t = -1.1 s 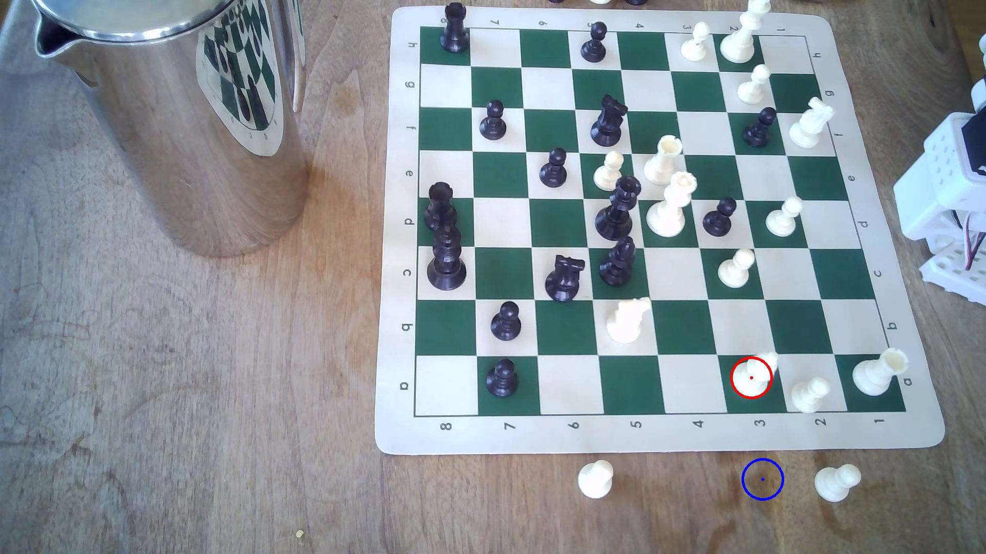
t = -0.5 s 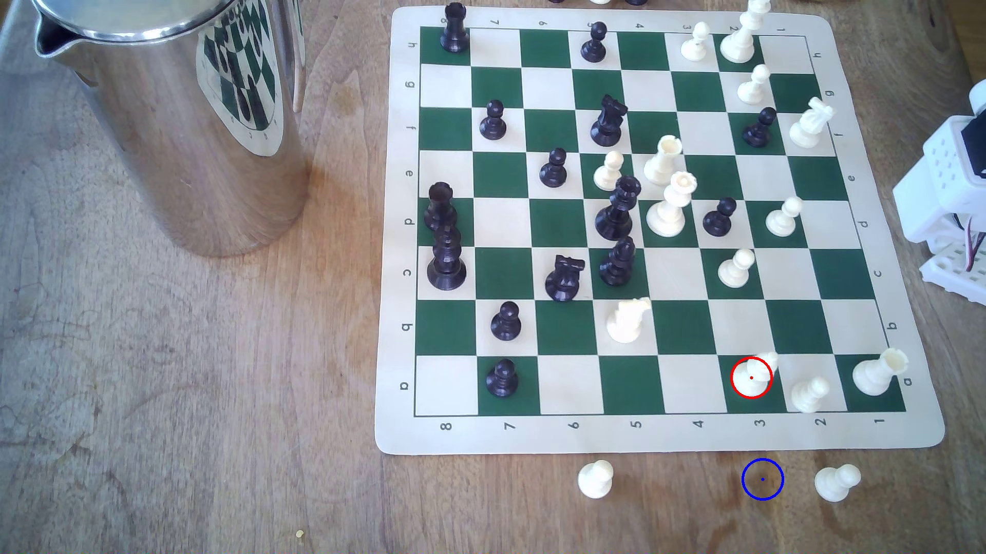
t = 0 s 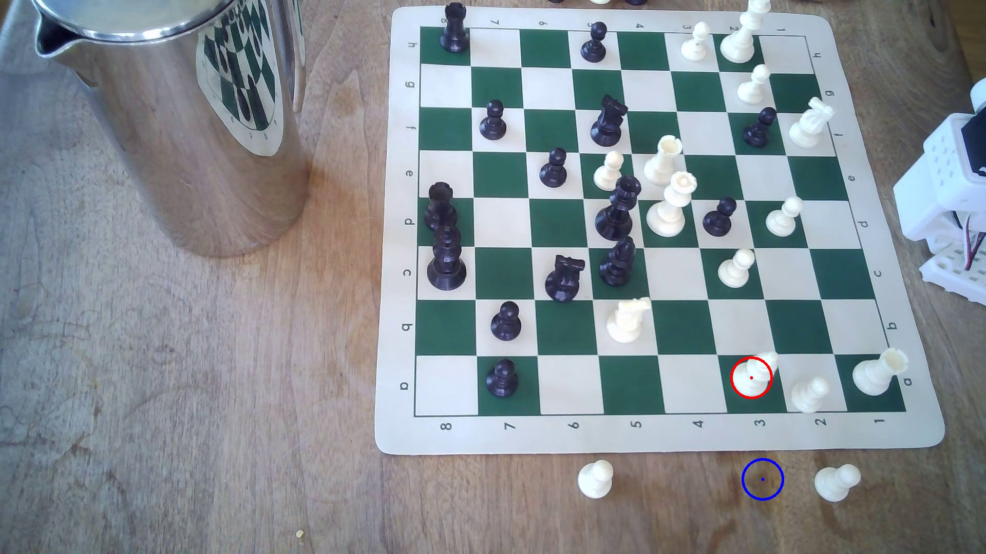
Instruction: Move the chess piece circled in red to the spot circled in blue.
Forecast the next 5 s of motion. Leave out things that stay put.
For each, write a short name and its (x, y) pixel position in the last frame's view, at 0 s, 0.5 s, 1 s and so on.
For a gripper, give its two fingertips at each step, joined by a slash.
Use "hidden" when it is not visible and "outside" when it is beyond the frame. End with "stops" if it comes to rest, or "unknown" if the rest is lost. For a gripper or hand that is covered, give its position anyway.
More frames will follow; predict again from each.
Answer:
white chess bishop: (755, 374) (755, 374) (755, 374) (755, 374) (755, 374) (755, 374) (755, 374) (755, 374) (757, 374) (761, 400) (765, 444)
gripper: outside outside (872, 166)/(863, 149) (859, 272)/(837, 241) (810, 321)/(791, 291) (796, 350)/(777, 318) (784, 363)/(765, 329) (772, 374)/(756, 344) (767, 379)/(761, 369) (782, 353)/(775, 342) (796, 445)/(788, 434)

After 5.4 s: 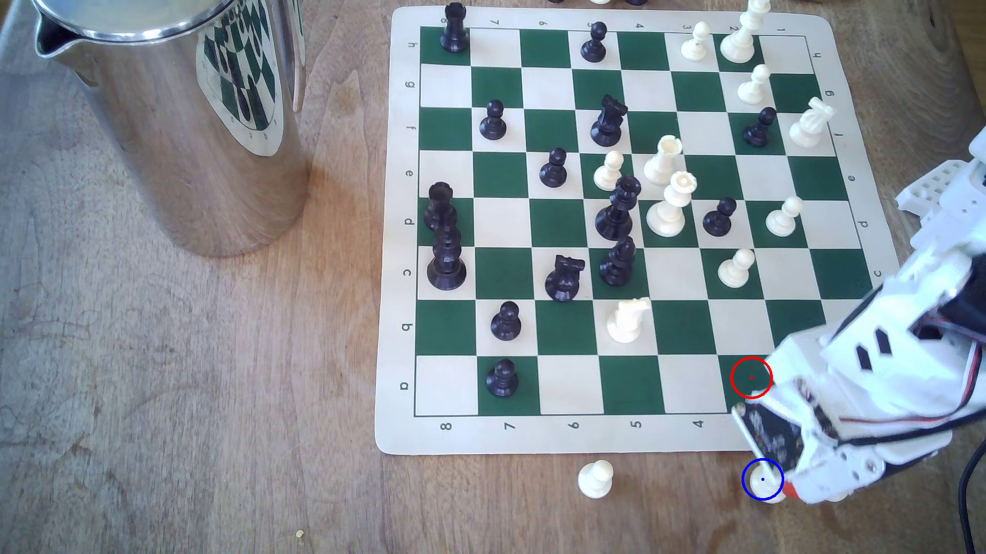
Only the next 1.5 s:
gripper: (788, 475)/(780, 465) (785, 474)/(777, 464) (788, 468)/(772, 447) (807, 452)/(785, 426)

